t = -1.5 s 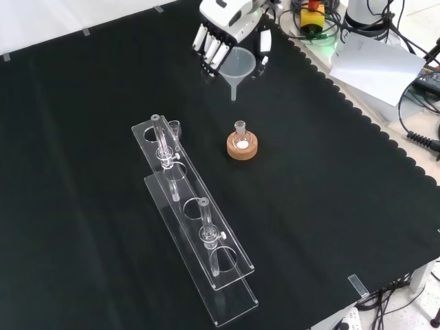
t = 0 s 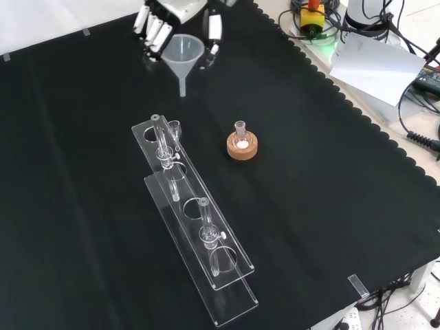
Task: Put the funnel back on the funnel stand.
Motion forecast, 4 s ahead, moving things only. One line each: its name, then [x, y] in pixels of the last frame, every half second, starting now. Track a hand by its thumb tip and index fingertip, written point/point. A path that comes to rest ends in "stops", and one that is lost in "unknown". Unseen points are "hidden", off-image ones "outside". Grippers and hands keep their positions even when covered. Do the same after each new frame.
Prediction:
translucent plastic funnel: [182, 58] [171, 73] [160, 87] [149, 102] [150, 111] [150, 116] [149, 123] stops
white five-fingered robot hand: [204, 67]/[153, 65] [193, 82]/[142, 81] [182, 96]/[131, 97] [171, 110]/[120, 113] [174, 118]/[123, 124] [175, 123]/[124, 131] [182, 120]/[117, 129] [197, 102]/[125, 106] [210, 85]/[135, 82]

